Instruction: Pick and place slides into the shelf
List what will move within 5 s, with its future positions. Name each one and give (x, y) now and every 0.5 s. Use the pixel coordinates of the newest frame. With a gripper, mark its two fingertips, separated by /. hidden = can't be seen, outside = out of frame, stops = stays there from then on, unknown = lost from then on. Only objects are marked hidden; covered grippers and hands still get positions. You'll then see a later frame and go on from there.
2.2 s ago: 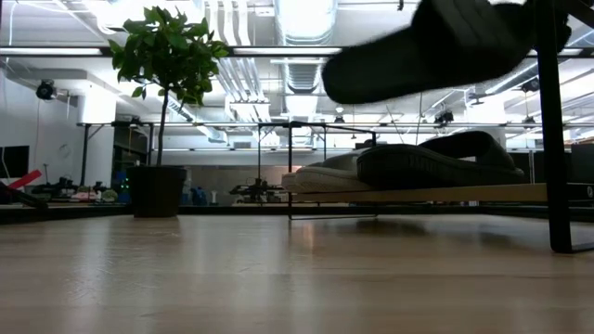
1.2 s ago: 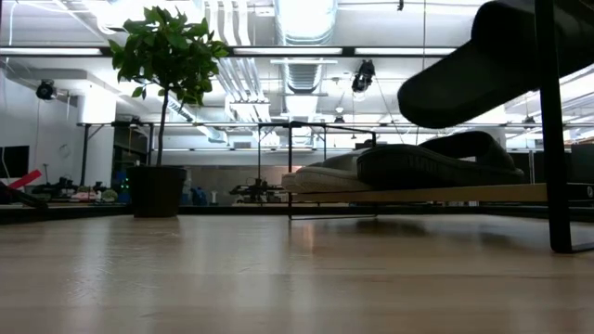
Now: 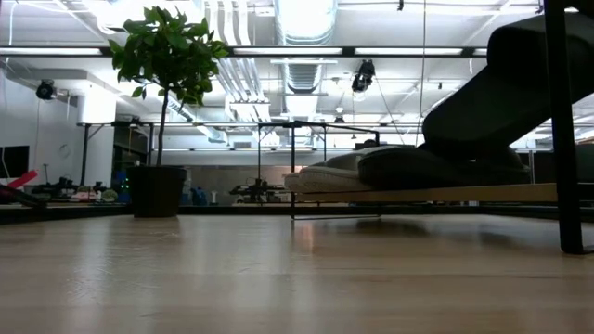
black slide sandal: (520, 83) (503, 52) (488, 33) (469, 24) (459, 11) (459, 16) (458, 15) (450, 11) (432, 16) (414, 20) (436, 58)
robot's left gripper: outside outside (349, 13)/outside (340, 21)/outside (343, 30)/outside (377, 33)/outside (379, 25)/(385, 9) (386, 13)/(388, 3) (378, 1)/outside (353, 35)/(355, 26) (387, 65)/(390, 56)
robot's right gripper: outside outside (579, 3)/(576, 9) outside outside outside outside outside outside outside outside/(492, 2)

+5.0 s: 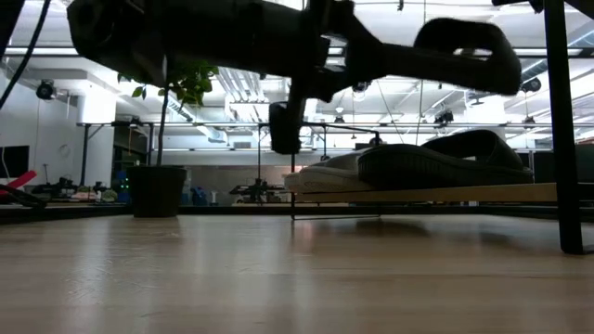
black slide sandal: (436, 58) (460, 73) (473, 77) (488, 84) (507, 106) (507, 121) (516, 110) (516, 129) (513, 147) (510, 152) (510, 152)
robot's left gripper: (387, 65)/(390, 56) (403, 81)/(407, 69) (416, 60)/(419, 48) (420, 84)/(425, 73) (451, 111)/(457, 99) (455, 136)/(460, 124) (482, 113)/(488, 101) (477, 146)/(485, 130) (496, 185)/(541, 105) (543, 203)/outside outside

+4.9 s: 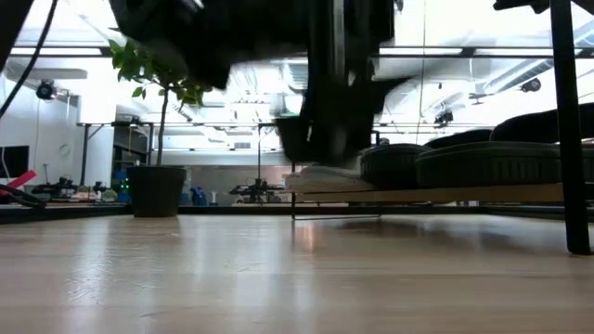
robot's left gripper: (514, 62)/outside outside outside outside outside outside outside (134, 8)/(134, 8) (149, 27)/(149, 27) (153, 68)/(153, 68) (150, 87)/(150, 87)
robot's right gripper: (496, 3)/(494, 7) (496, 2)/(494, 7) (495, 8)/(493, 12) (478, 30)/(477, 33) (457, 49)/(456, 52) (454, 53)/(453, 56) (454, 58)/(453, 60) (454, 61)/(453, 63) (451, 57)/(451, 60) (450, 54)/(450, 57) (455, 26)/(450, 31)

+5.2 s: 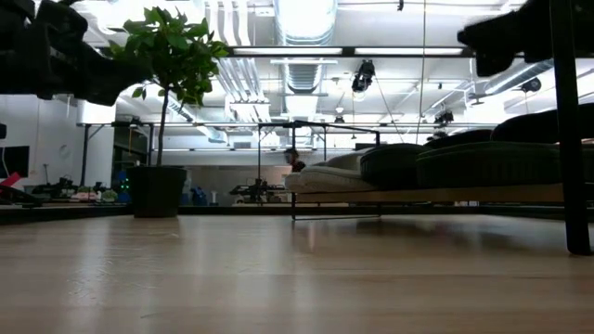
robot's right gripper: (459, 29)/(455, 32) (443, 53)/(443, 53) (453, 74)/(453, 74) (458, 94)/(458, 94) (458, 96)/(458, 96) (457, 103)/(457, 103) stops

